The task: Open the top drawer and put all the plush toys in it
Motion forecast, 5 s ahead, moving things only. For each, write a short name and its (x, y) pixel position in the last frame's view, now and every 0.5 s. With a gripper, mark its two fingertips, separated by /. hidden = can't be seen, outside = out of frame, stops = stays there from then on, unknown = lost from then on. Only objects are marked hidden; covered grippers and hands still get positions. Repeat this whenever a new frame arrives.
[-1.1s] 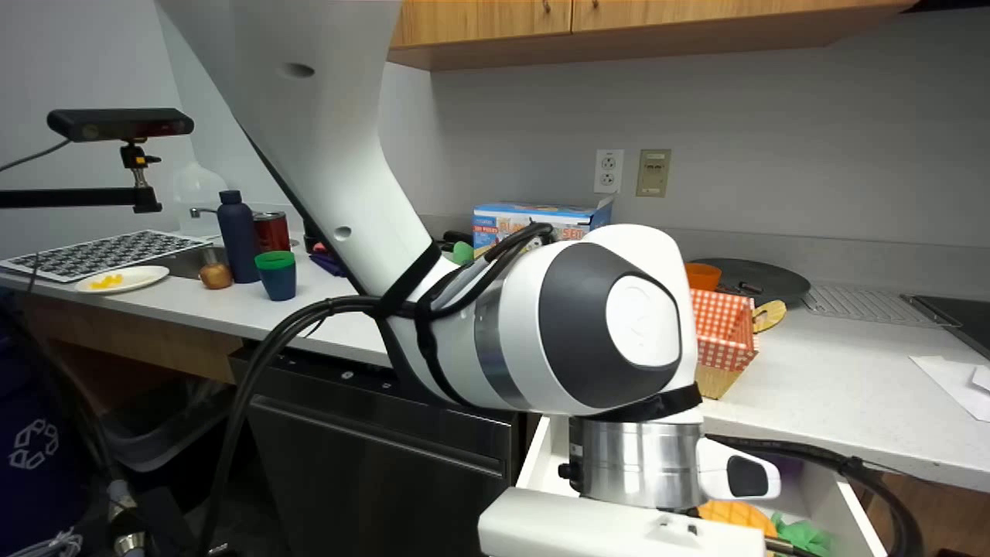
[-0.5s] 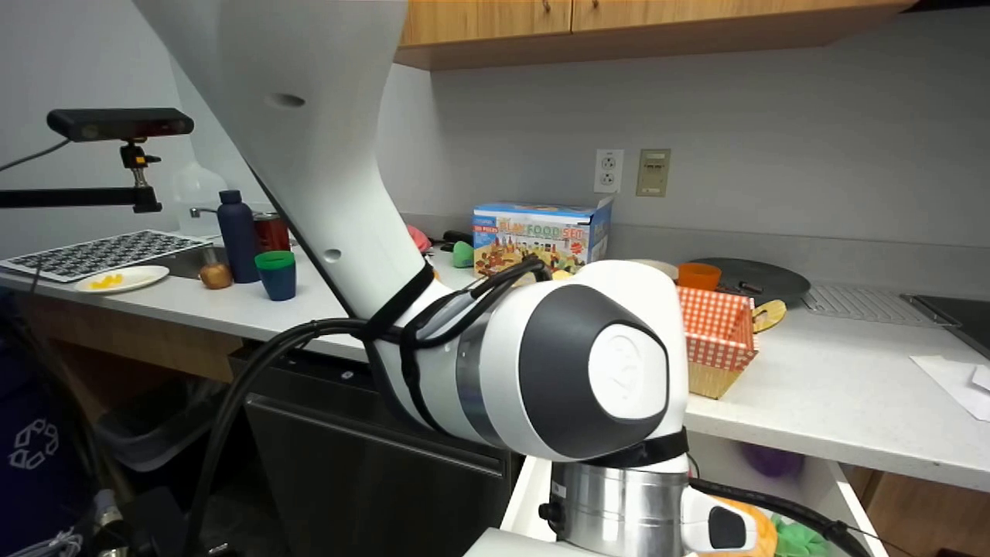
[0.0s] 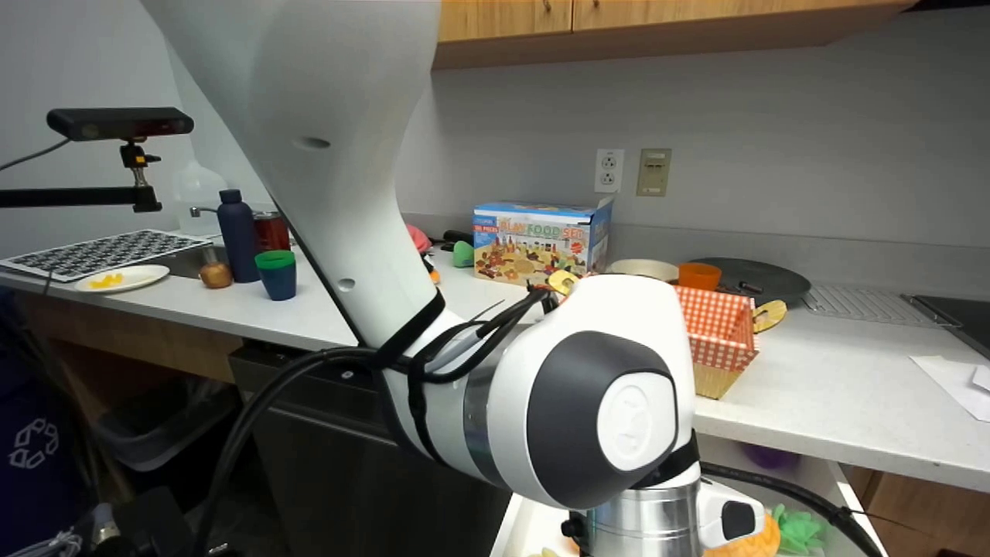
wooden drawer with metal handle: (690, 526) (690, 522) (691, 512) (693, 501) (696, 490) stops
gripper: outside outside outside (729, 519)/(643, 506) (721, 485)/(644, 473) (717, 471)/(643, 456) (743, 464)/(661, 453) (711, 412)/(627, 411) (660, 379)/(579, 386) (650, 378)/(570, 385) (650, 378)/(570, 385)

